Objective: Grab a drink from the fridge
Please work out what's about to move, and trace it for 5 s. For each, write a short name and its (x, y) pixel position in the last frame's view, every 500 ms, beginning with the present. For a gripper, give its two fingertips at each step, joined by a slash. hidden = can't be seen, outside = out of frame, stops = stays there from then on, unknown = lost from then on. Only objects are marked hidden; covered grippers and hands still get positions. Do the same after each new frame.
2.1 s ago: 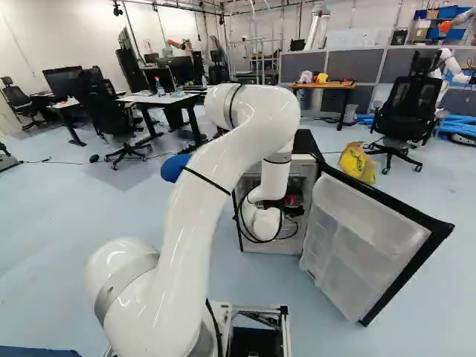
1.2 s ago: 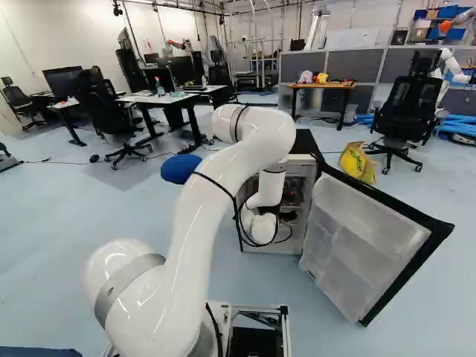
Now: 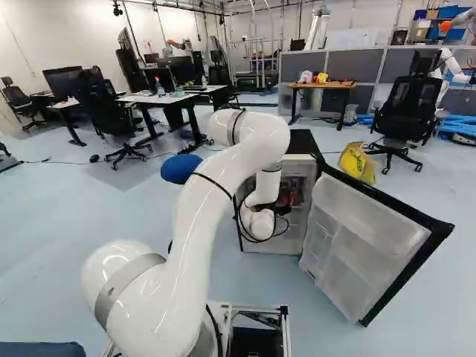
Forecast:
robot gripper: (252, 205)/(283, 205) (252, 203)/(282, 204) (253, 202)/(281, 203) (256, 202)/(278, 203) (256, 202)/(277, 203) (256, 202)/(277, 203) (257, 202)/(277, 202) (257, 201)/(277, 201) stops

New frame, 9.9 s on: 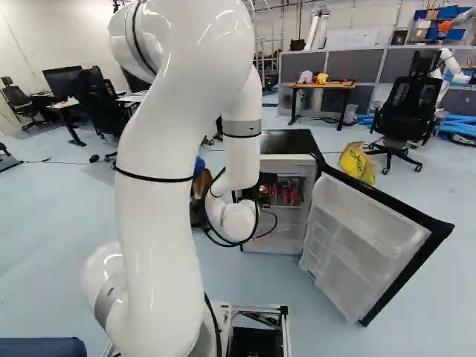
red soda can: (263, 193) (261, 191) (260, 188) (259, 185) (258, 181) (258, 177) (257, 173) (258, 167) (260, 161) (261, 154) (263, 148)
robot gripper: (256, 196)/(269, 196) (254, 193)/(268, 194) (253, 190)/(267, 190) (251, 186)/(266, 187) (251, 182)/(266, 183) (250, 177)/(266, 178) (249, 172)/(266, 172) (250, 167)/(267, 167) (252, 160)/(269, 160) (253, 154)/(270, 154) (254, 148)/(271, 148)

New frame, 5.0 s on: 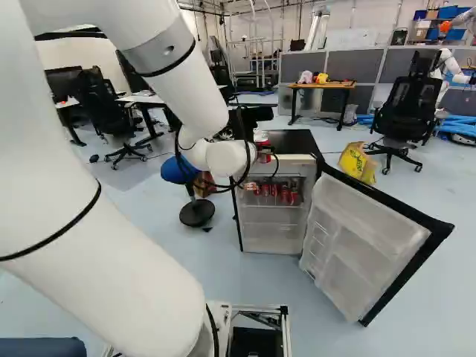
robot gripper: (254, 148)/(271, 148) (256, 148)/(272, 148) (258, 146)/(274, 146) (258, 143)/(273, 143) (258, 141)/(272, 141) (257, 140)/(271, 140) (255, 138)/(271, 138) (248, 138)/(276, 138) (249, 140)/(278, 139) (248, 141)/(279, 140) (248, 144)/(282, 142)

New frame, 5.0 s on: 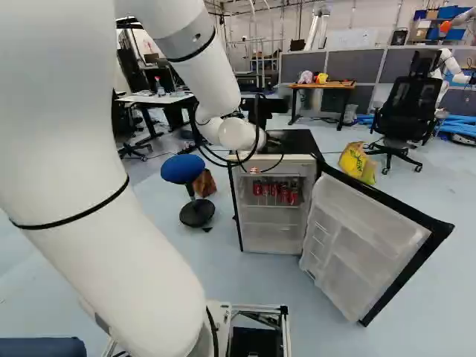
robot gripper: (248, 144)/(282, 142) (256, 146)/(291, 145) (267, 150)/(305, 149) (285, 161)/(325, 163) (296, 167)/(341, 173) (308, 170)/(354, 182) (321, 170)/(366, 187) (331, 168)/(376, 188) (339, 166)/(384, 188) (347, 164)/(392, 188) (354, 164)/(399, 188)

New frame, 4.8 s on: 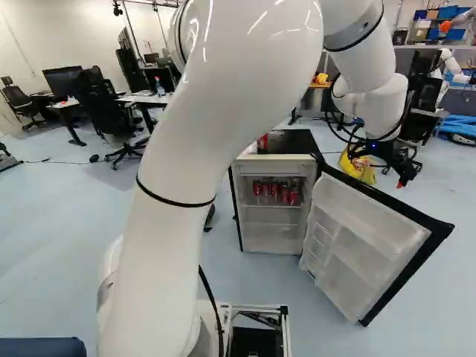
mini fridge door: (368, 239) (368, 239) (368, 239) (368, 239) (368, 239) (368, 239) (365, 242) (353, 248) (332, 251) (312, 249) (295, 240)
robot gripper: (353, 163)/(397, 187) (357, 165)/(402, 188) (361, 169)/(404, 189) (361, 174)/(401, 193) (360, 179)/(398, 198) (359, 182)/(398, 204) (357, 185)/(396, 209) (351, 191)/(390, 216) (342, 197)/(380, 224) (331, 203)/(369, 230) (319, 208)/(356, 236)

